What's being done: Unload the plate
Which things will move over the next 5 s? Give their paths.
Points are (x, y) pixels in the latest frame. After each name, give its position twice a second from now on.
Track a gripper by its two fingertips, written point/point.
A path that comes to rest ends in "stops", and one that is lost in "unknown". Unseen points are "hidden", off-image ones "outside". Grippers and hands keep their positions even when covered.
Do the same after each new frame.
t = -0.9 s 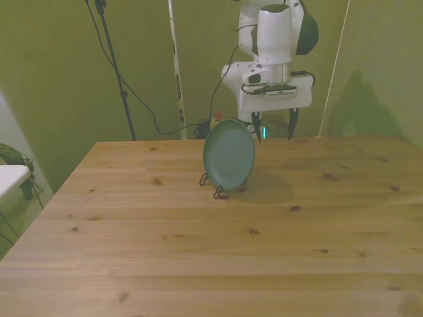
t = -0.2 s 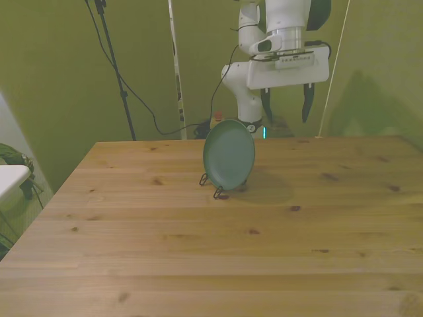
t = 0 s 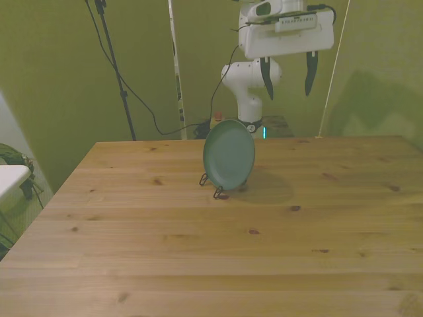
green plate: (229, 155) (229, 155) (229, 155) (229, 155) (229, 155) (229, 155) (229, 155) (229, 155) (226, 155) (214, 148) (212, 123)
black wire plate stand: (225, 173) (225, 173) (225, 173) (225, 173) (225, 173) (225, 173) (225, 173) (225, 173) (223, 172) (212, 171) (211, 171)
gripper: (275, 105)/(307, 101) (234, 75)/(264, 72) (207, 98)/(236, 94) (202, 117)/(230, 110) (212, 130)/(238, 117) (232, 136)/(255, 120) (232, 131)/(255, 113) (230, 129)/(246, 116) (230, 128)/(236, 123) (228, 123)/(228, 123) (228, 93)/(228, 93)

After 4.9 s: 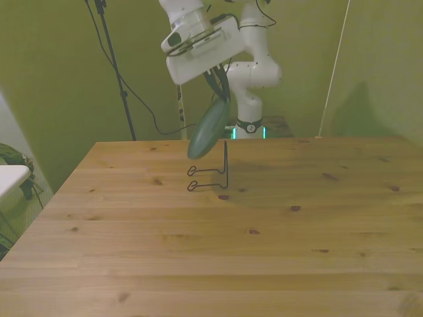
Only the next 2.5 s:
green plate: (209, 128) (223, 104) (238, 172) (245, 218) (239, 227) (235, 227)
gripper: (226, 101)/(226, 101) (246, 76)/(246, 76) (272, 132)/(272, 132) (280, 205)/(281, 205) (277, 221)/(277, 221) (275, 217)/(275, 217)

